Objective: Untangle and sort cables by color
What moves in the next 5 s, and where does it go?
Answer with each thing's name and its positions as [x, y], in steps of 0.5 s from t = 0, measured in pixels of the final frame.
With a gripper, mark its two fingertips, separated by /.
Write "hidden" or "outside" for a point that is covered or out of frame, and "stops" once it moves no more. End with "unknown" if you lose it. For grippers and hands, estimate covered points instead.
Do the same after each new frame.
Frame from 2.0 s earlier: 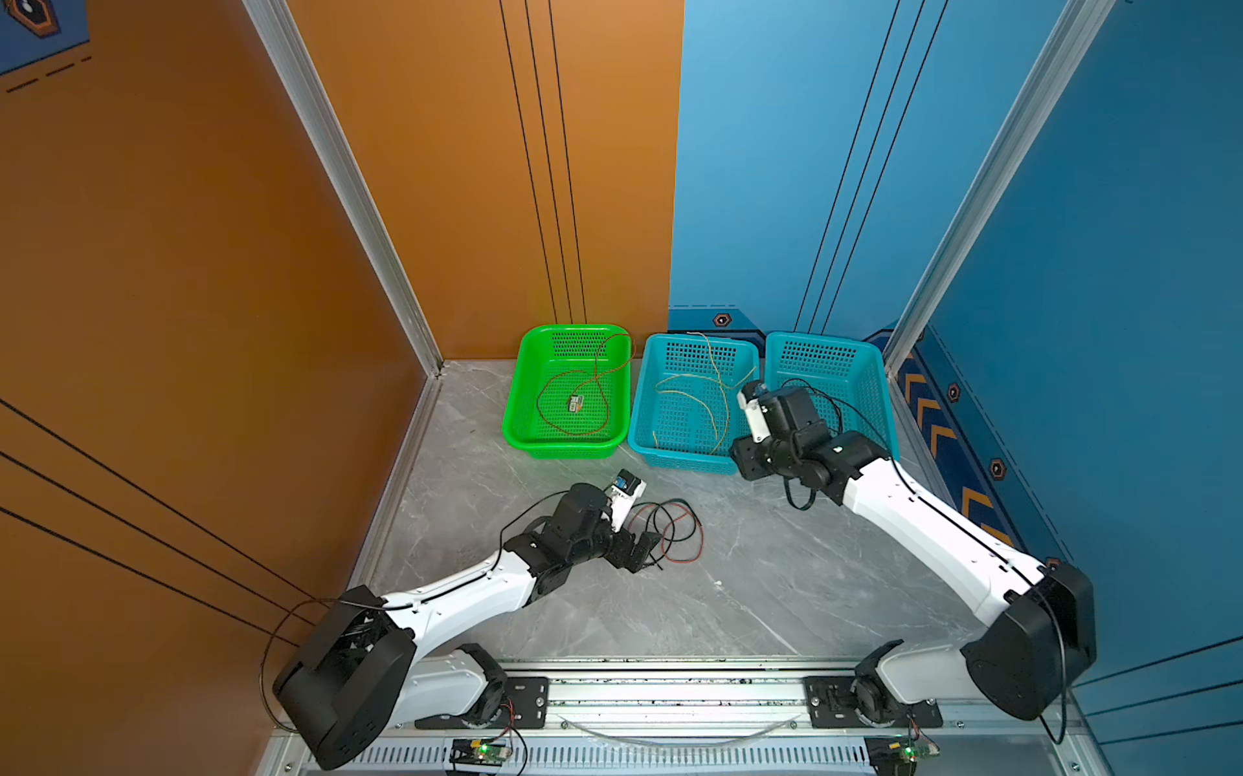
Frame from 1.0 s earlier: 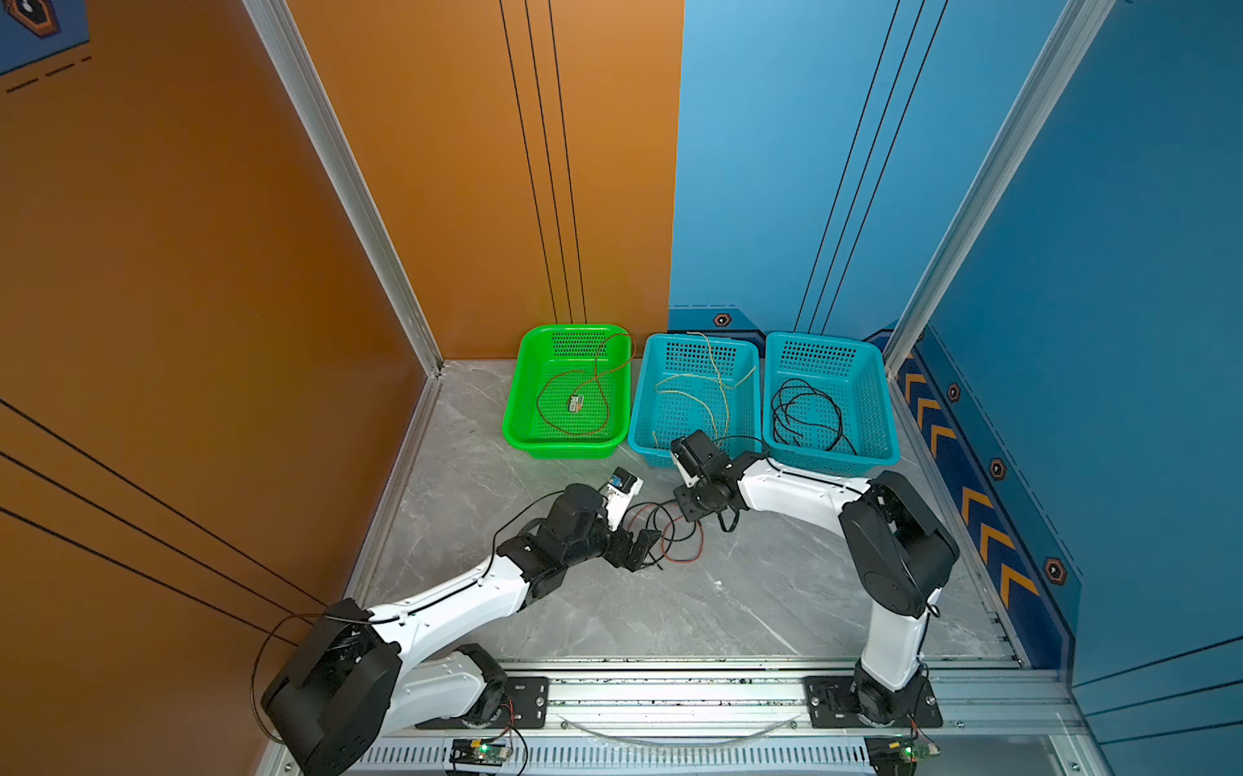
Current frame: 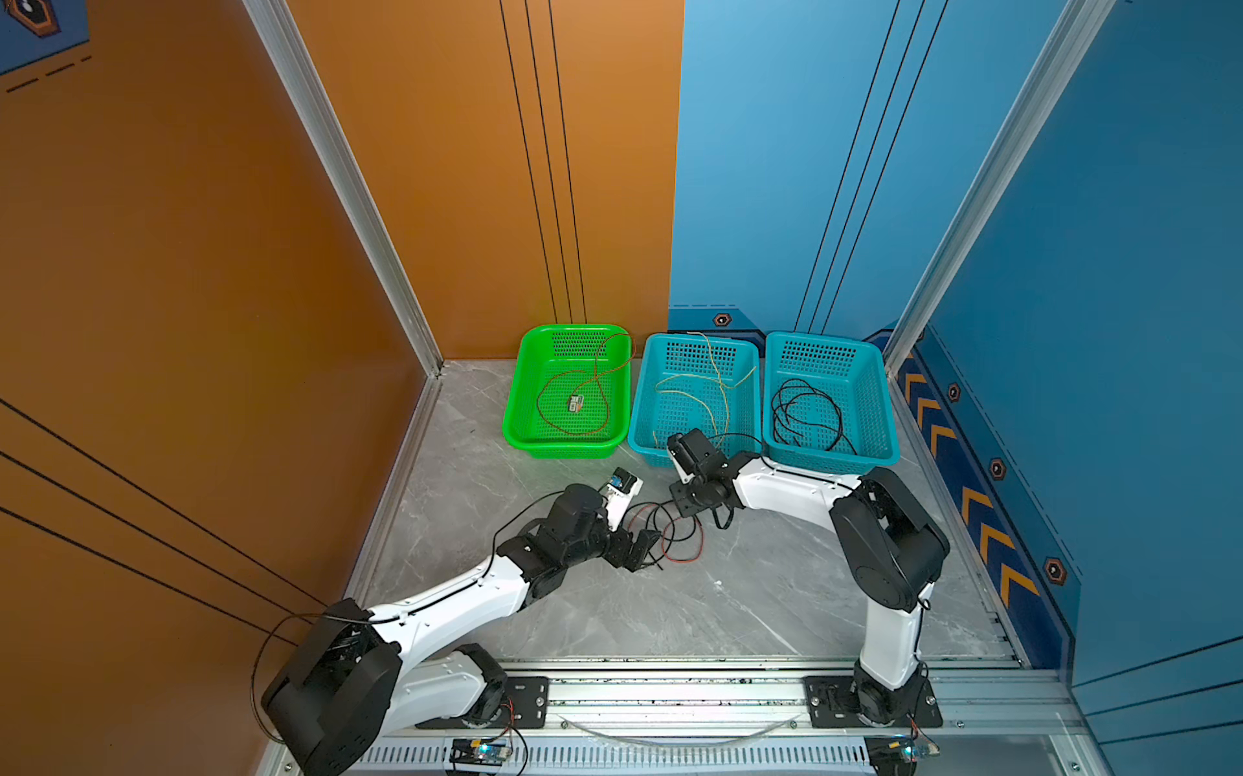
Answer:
black cable: [660, 532] [660, 532] [660, 532] [660, 532] [659, 535] [654, 540] [652, 544] [651, 543] [646, 537] [631, 527] [610, 515]
red cable: [668, 532] [668, 532] [668, 532] [669, 532] [672, 538] [679, 550] stops
robot's left gripper: [622, 507]/[659, 535] [622, 507]/[659, 535] [622, 508]/[659, 536] [622, 508]/[659, 536] [625, 507]/[662, 535] [631, 500]/[667, 529] [648, 503]/[667, 520] [665, 513]/[666, 514] [673, 497]/[674, 498] [647, 468]/[648, 469] [610, 442]/[611, 442]
robot's right gripper: [682, 499]/[691, 495] [682, 503]/[692, 498] [682, 506]/[691, 502] [681, 508]/[686, 505] [694, 515]/[695, 515] [697, 504]/[698, 504] [694, 509]/[695, 508] [687, 511]/[699, 502] [682, 500]/[694, 492] [706, 490]/[716, 486] [724, 504]/[737, 499]

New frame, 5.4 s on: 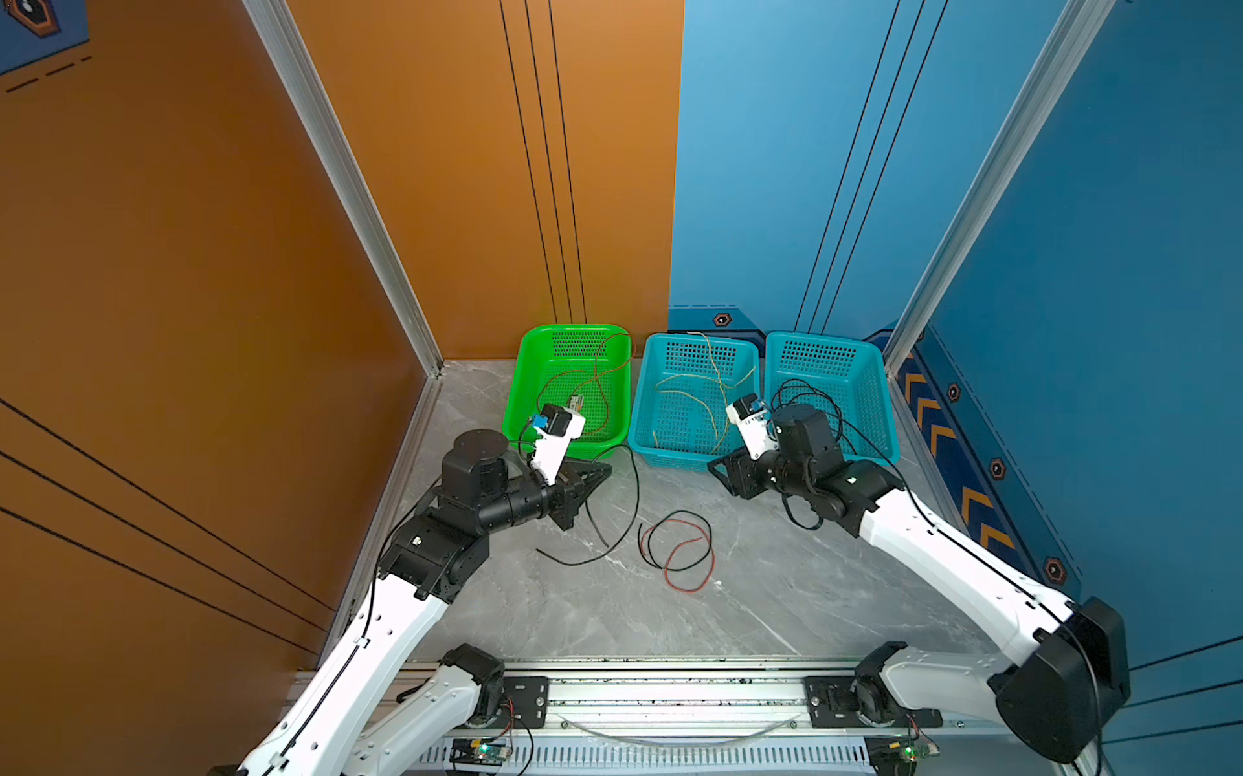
black cable: [594, 506] [606, 511] [617, 516] [646, 479] [762, 346] [798, 375] [805, 404] [810, 413] stops
robot's left gripper: [609, 469]/[609, 469] [613, 480]/[613, 480] [616, 485]/[617, 486] [608, 480]/[617, 489] [583, 478]/[624, 499] [585, 477]/[626, 493] [586, 480]/[627, 495] [591, 493]/[632, 510] [599, 513]/[640, 530] [618, 529]/[649, 543] [636, 546]/[663, 562]
robot's right gripper: [711, 466]/[734, 455] [665, 489]/[679, 464] [629, 496]/[636, 474] [650, 459]/[650, 457] [805, 319]/[807, 319] [827, 341]/[828, 341] [832, 391]/[836, 391] [843, 370]/[873, 376] [738, 461]/[764, 454] [703, 534]/[725, 524] [696, 538]/[717, 527]

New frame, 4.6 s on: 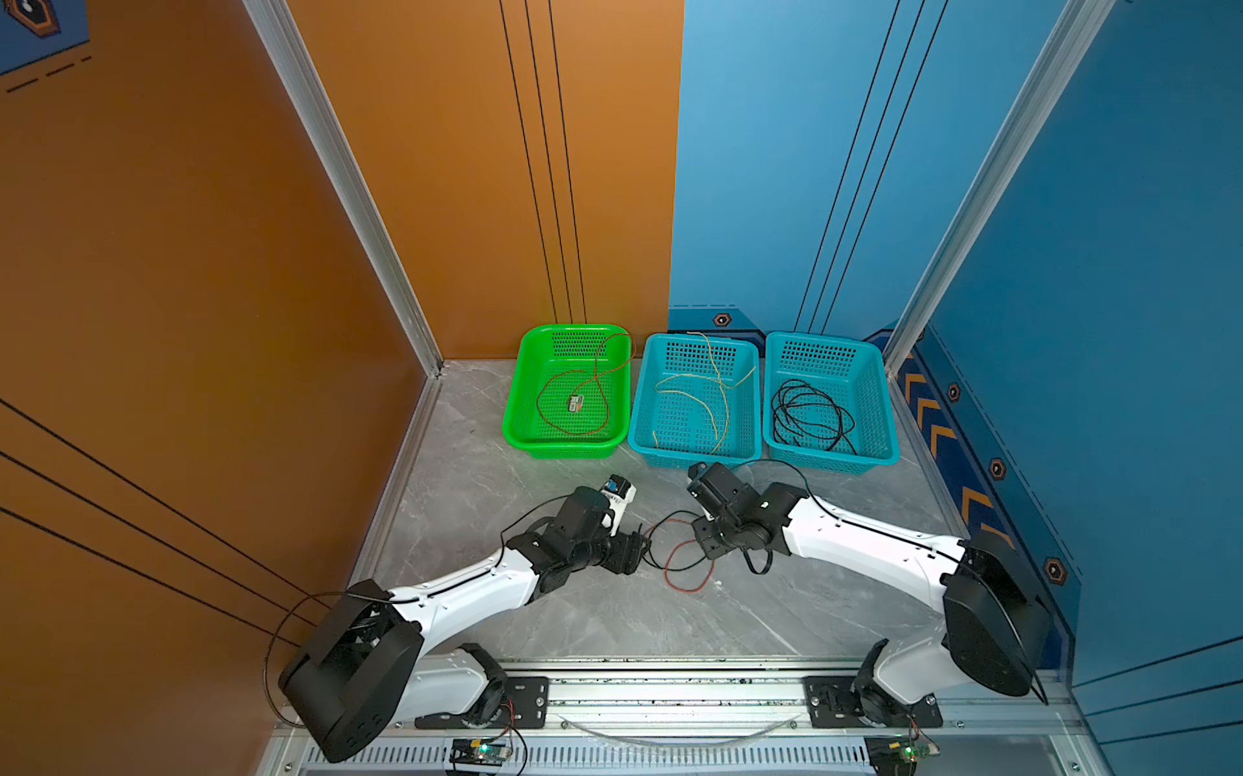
robot's left gripper: [620, 530]/[650, 544] [643, 550]/[670, 567] [654, 556]/[675, 570] [646, 554]/[671, 570] [648, 556]/[664, 565] [654, 562]/[655, 563] [660, 540]/[660, 541] [662, 532]/[663, 532] [651, 529]/[658, 533] stops
robot's right gripper: [699, 537]/[720, 527] [697, 537]/[718, 527] [701, 531]/[721, 522] [704, 527]/[724, 519] [703, 526]/[723, 518] [705, 522]/[724, 514] [701, 521]/[722, 511] [703, 521]/[722, 511] [698, 525]/[714, 516] [699, 519]/[701, 518] [704, 508]/[705, 507]

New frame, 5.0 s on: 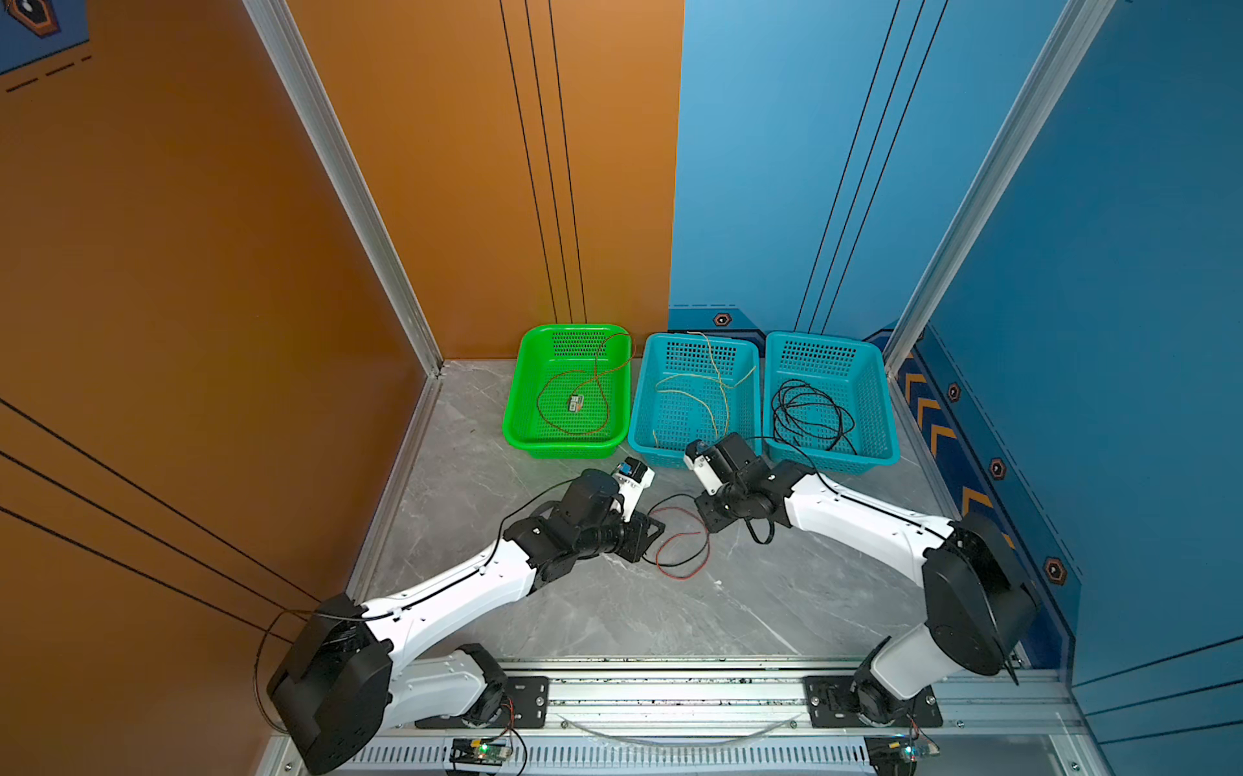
black cable: [672, 532] [669, 532] [663, 536] [660, 536] [659, 534] [658, 529] [658, 523] [655, 496] [640, 473] [625, 444] [613, 427]
robot's left gripper: [651, 522]/[663, 528] [663, 521]/[676, 529] [657, 515]/[676, 527] [651, 499]/[671, 506] [650, 491]/[669, 496] [660, 488]/[665, 490] [659, 483]/[659, 483] [645, 466]/[646, 467] [623, 450]/[624, 450] [604, 413]/[604, 413] [600, 403]/[600, 403]
robot's right gripper: [704, 508]/[705, 507] [690, 506]/[690, 506] [689, 514]/[689, 513] [684, 517]/[684, 516] [677, 515]/[678, 514] [664, 522]/[665, 521] [658, 527]/[670, 515] [648, 532]/[659, 520] [660, 521]/[667, 517] [680, 530]/[685, 527] [677, 503]/[694, 493]

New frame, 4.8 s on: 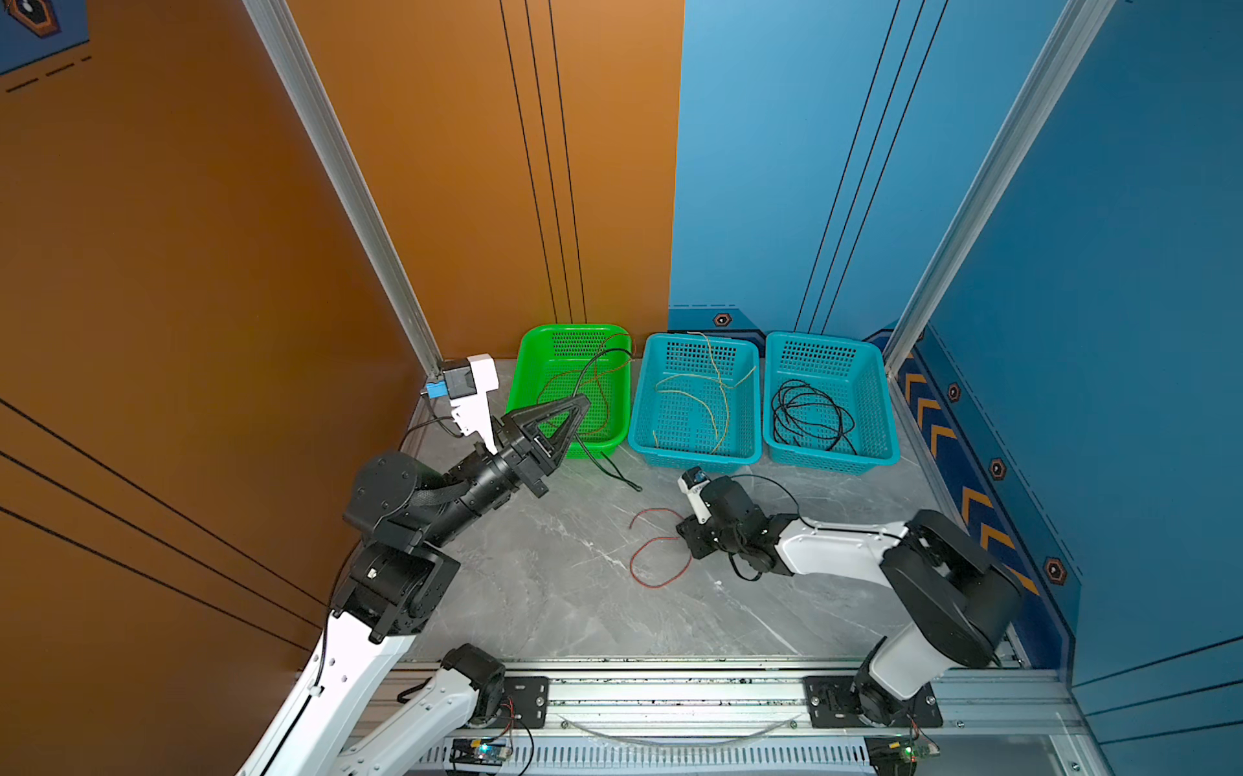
black cable: [606, 417] [627, 446] [649, 436] [670, 425] [761, 410] [808, 410] stops
robot's left gripper: [589, 397]/[590, 398] [613, 423]/[614, 424] [617, 422]/[617, 423] [613, 425]/[616, 426] [591, 438]/[621, 445] [581, 467]/[616, 471] [597, 488]/[638, 497] [595, 495]/[638, 508] stops
robot's right gripper: [679, 527]/[688, 523] [675, 482]/[692, 462] [619, 515]/[630, 490] [629, 474]/[630, 473] [767, 353]/[768, 353] [808, 369]/[809, 370] [784, 396]/[804, 398] [774, 391]/[800, 392] [705, 513]/[725, 504] [685, 525]/[702, 516] [679, 521]/[691, 515]

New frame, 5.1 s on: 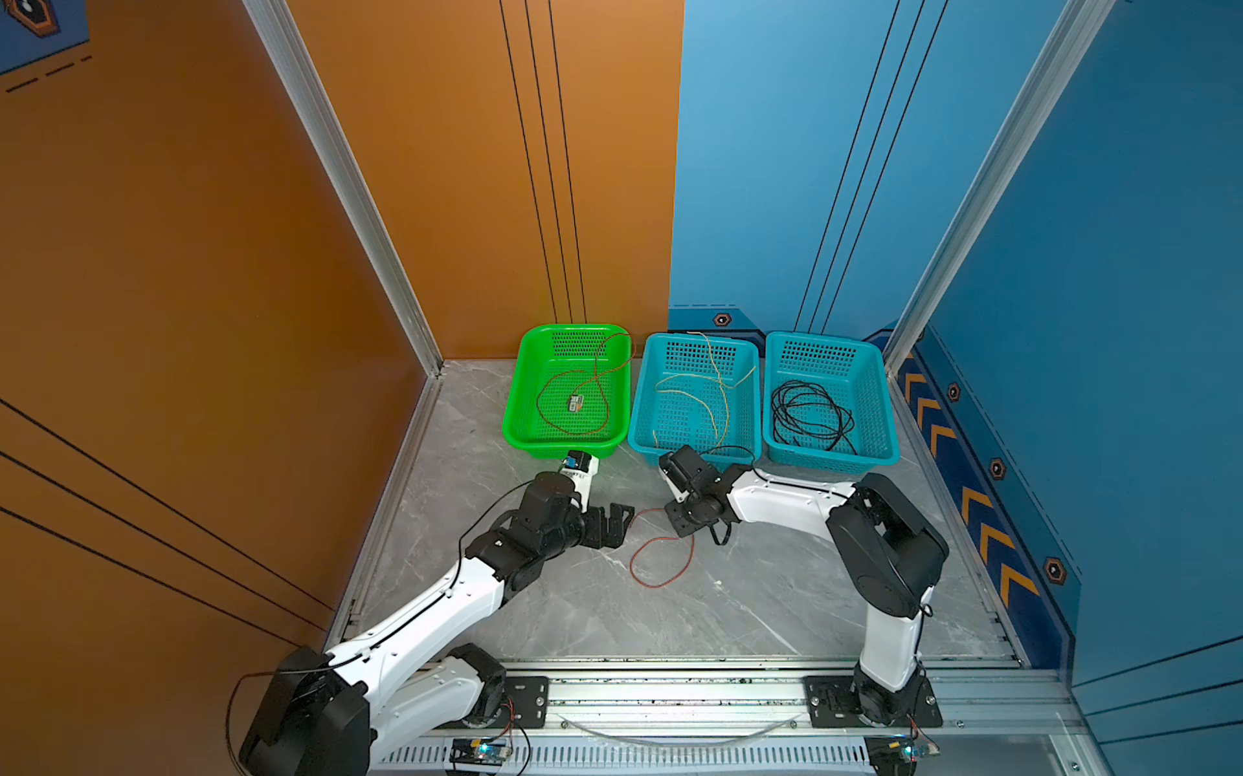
red cable: [662, 549] [656, 545] [660, 535] [659, 526] [665, 502] [672, 483] [666, 468] [587, 389] [580, 398] stops
robot's left gripper: [589, 503]/[632, 511] [591, 508]/[632, 515] [600, 510]/[641, 520] [646, 518]/[682, 542] [678, 529]/[689, 539] [690, 541]/[691, 542] [667, 511]/[668, 512] [577, 401]/[578, 402] [590, 377]/[591, 377] [583, 393]/[611, 394] [534, 407]/[580, 415]
robot's right gripper: [678, 519]/[688, 514] [679, 520]/[680, 519] [681, 503]/[682, 503] [666, 495]/[667, 495] [683, 488]/[684, 487] [699, 452]/[700, 451] [688, 446]/[689, 446] [604, 365]/[615, 363] [661, 389]/[679, 386] [717, 416]/[739, 413] [785, 437]/[839, 437]

